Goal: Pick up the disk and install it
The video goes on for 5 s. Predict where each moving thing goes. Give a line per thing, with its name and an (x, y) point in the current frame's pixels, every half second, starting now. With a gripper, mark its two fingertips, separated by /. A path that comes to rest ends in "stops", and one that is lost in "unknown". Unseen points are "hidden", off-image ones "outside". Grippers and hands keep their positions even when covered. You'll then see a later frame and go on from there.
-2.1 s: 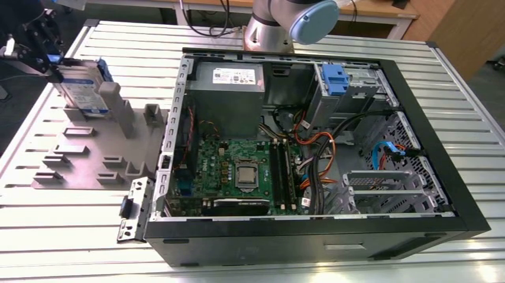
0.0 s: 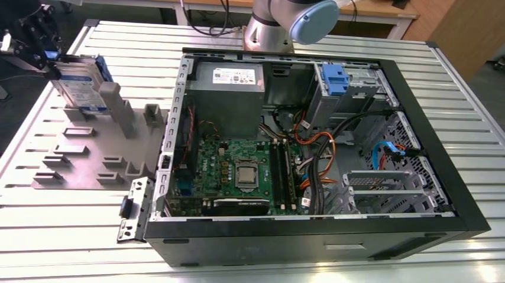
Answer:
black robot gripper: (57, 75)/(60, 64) (56, 74)/(59, 63) (55, 74)/(58, 63) (55, 73)/(58, 62) (54, 73)/(57, 62) (53, 72)/(57, 61) (53, 71)/(56, 60) (52, 70)/(55, 59) (51, 69)/(55, 58) stops

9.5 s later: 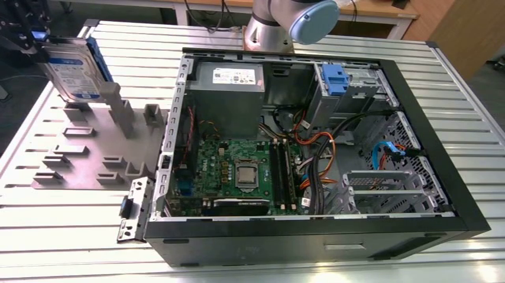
hard disk in blue caddy: (77, 72) (77, 72) (76, 71) (76, 71) (75, 70) (74, 68) (72, 66) stops
black robot gripper: (45, 59)/(49, 48) (44, 58)/(48, 47) (44, 58)/(48, 47) (43, 57)/(47, 46) (43, 56)/(47, 45) (41, 53)/(45, 42) (40, 51)/(44, 40) stops

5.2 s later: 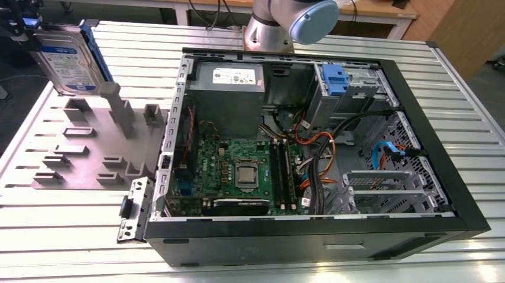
black robot gripper: (37, 48)/(41, 37) (37, 47)/(40, 36) (36, 46)/(40, 35) (35, 45)/(39, 34) (35, 43)/(39, 32) (34, 43)/(38, 32) (34, 42)/(38, 31) stops

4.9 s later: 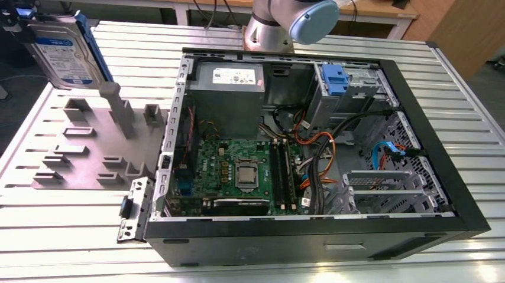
hard disk in blue caddy: (67, 56) (66, 54) (65, 53) (65, 53) (64, 52) (64, 51) (64, 50) (63, 49) (62, 48) stops
black robot gripper: (32, 39)/(36, 28) (30, 38)/(35, 27) (30, 37)/(34, 26) (29, 36)/(34, 25) (28, 35)/(33, 24) (28, 34)/(32, 23) (27, 33)/(32, 22) (26, 31)/(31, 20) (25, 30)/(30, 19) stops

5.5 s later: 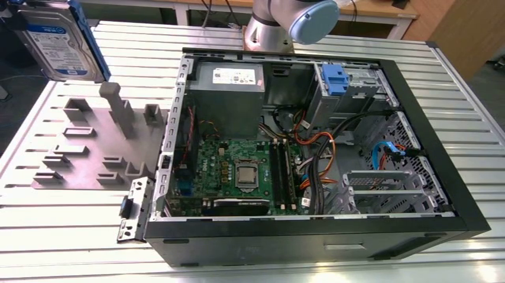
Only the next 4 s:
hard disk in blue caddy: (61, 45) (61, 45) (60, 44) (59, 43) (59, 41) (58, 39) (56, 36) (54, 34) (53, 31)
black robot gripper: (23, 27)/(28, 16) (23, 27)/(28, 16) (22, 26)/(27, 15) (21, 24)/(26, 13) (20, 22)/(25, 11) (19, 20)/(24, 9) (17, 17)/(21, 6) (15, 14)/(19, 3) (13, 11)/(17, 1)

